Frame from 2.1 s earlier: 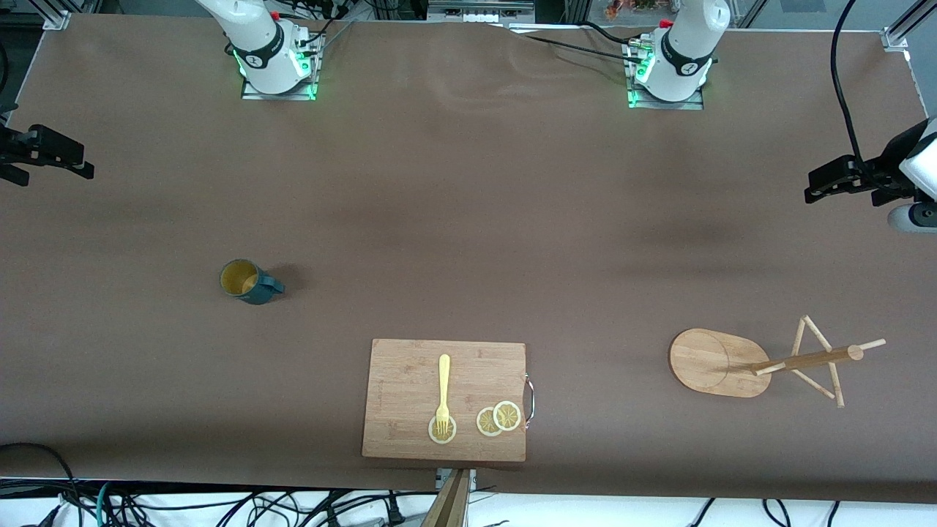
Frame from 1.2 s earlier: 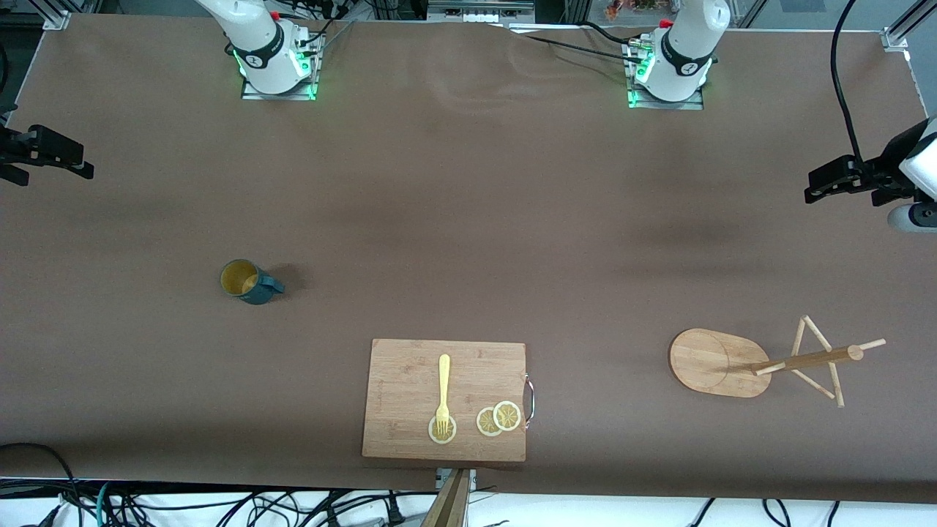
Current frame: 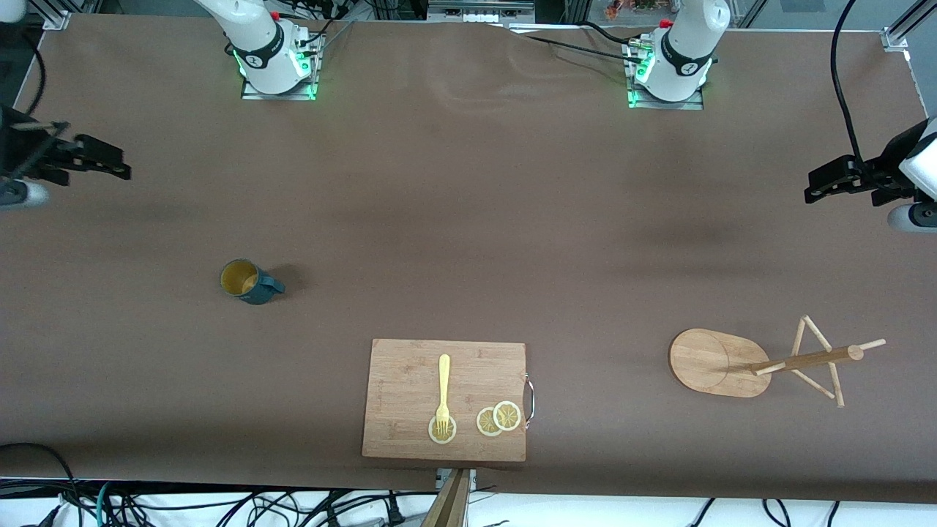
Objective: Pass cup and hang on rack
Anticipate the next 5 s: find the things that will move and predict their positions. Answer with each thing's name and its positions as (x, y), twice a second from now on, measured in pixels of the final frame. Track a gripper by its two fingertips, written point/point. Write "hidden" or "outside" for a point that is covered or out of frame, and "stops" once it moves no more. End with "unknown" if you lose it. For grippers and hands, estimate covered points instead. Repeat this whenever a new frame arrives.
teal mug with yellow interior: (249, 281) (249, 281) (249, 281) (249, 281) (249, 281) (256, 280) (296, 265) (364, 245) (454, 243) (492, 259) (499, 266)
robot's left gripper: (808, 196)/(870, 199) (808, 196)/(870, 199) (808, 197)/(870, 199) (808, 197)/(870, 199) (804, 200)/(865, 203) (802, 201)/(863, 204) (800, 201)/(861, 204) (787, 201)/(847, 204) (782, 197)/(840, 208) (774, 190)/(826, 214) (750, 180)/(788, 216)
robot's right gripper: (73, 180)/(129, 175) (131, 238)/(182, 237) (168, 265)/(213, 264) (191, 273)/(233, 272) (211, 278)/(234, 278) (222, 281)/(223, 281) (250, 270)/(252, 270) (340, 243)/(342, 243) (426, 241)/(428, 241) (468, 256)/(470, 257) (476, 267)/(478, 267)

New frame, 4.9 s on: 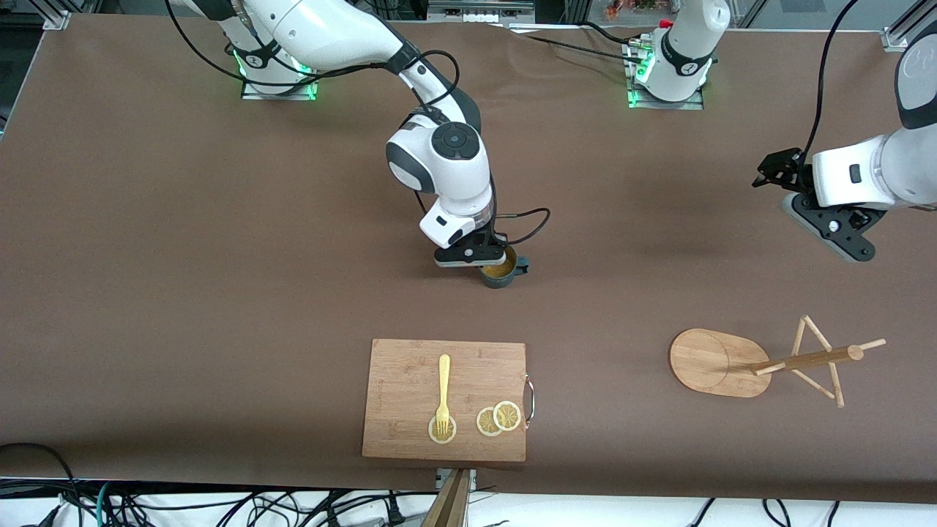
robot's left gripper: (757, 182)/(798, 216) (718, 175)/(747, 216) (675, 185)/(691, 229) (639, 190)/(652, 233) (607, 199)/(621, 239) (581, 212)/(596, 250) (560, 222)/(577, 258) (542, 229)/(559, 263) (535, 230)/(552, 264) (539, 231)/(557, 265) (533, 228)/(549, 263)
robot's right gripper: (477, 266)/(478, 266) (468, 270)/(487, 268) (404, 242)/(450, 247) (264, 241)/(317, 238) (149, 245)/(201, 235) (112, 238)/(163, 230) (106, 246)/(161, 237) (50, 236)/(110, 229) (53, 186)/(109, 182) (59, 194)/(115, 189) (64, 196)/(120, 190)

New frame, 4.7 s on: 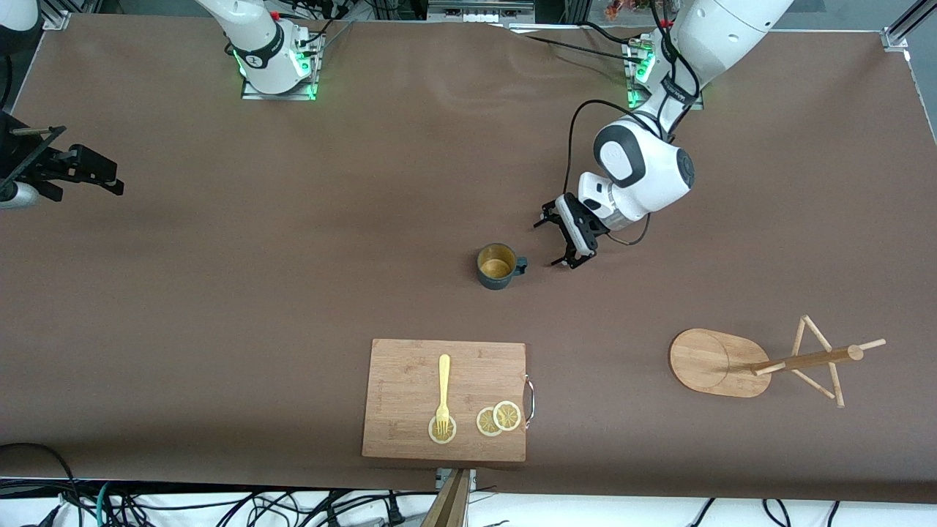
teal mug with yellow interior: (499, 266) (499, 266) (499, 266) (499, 266) (499, 266) (499, 266) (499, 266) (499, 266) (499, 266) (513, 265) (542, 261)
robot's left gripper: (536, 229)/(553, 263) (539, 232)/(554, 268) (539, 235)/(554, 272) (537, 235)/(551, 272) (532, 237)/(545, 272) (527, 249)/(541, 285) (523, 255)/(536, 291) (516, 249)/(528, 285) (512, 254)/(520, 280) (513, 265)/(515, 273) (529, 267)/(531, 276)

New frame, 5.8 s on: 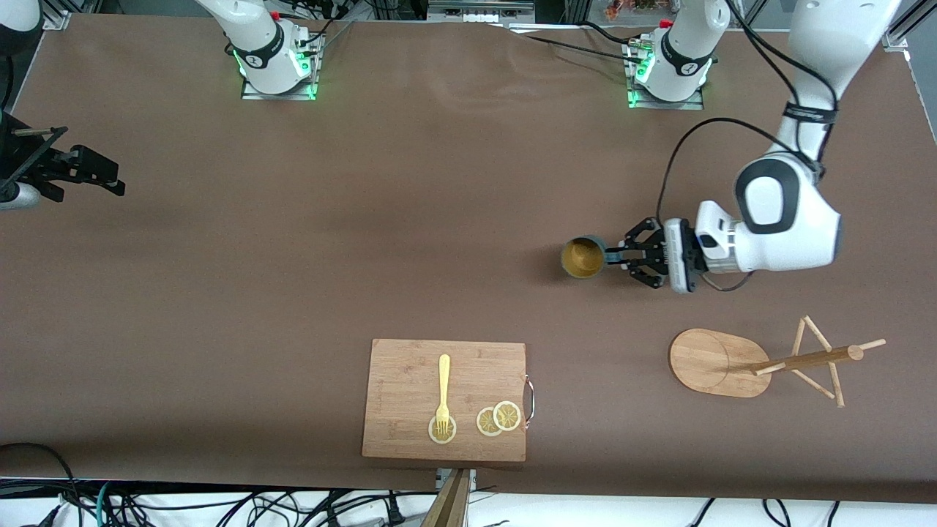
teal mug with yellow interior: (586, 256) (649, 242) (709, 232) (754, 245) (796, 266) (798, 284) (795, 300) (803, 318) (805, 321) (803, 324) (797, 326)
robot's left gripper: (606, 252)/(607, 262) (670, 231)/(671, 240) (732, 217)/(732, 224) (773, 227)/(771, 231) (816, 245)/(809, 247) (814, 261)/(806, 262) (806, 277)/(797, 277) (811, 295)/(800, 295) (817, 301)/(806, 301) (810, 302)/(799, 302) (816, 300)/(790, 303)

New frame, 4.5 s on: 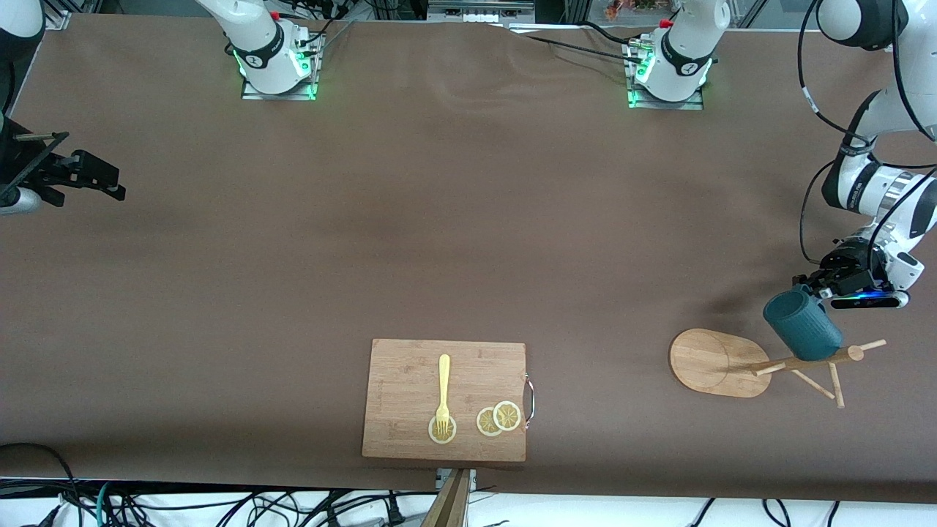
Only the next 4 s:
robot's left gripper: (809, 302)/(798, 302) (817, 299)/(789, 303) (802, 276)/(763, 282) (800, 228)/(780, 236) (812, 219)/(819, 230) (802, 233)/(832, 237) (805, 244)/(855, 247) (835, 218)/(895, 224) (811, 203)/(870, 202)

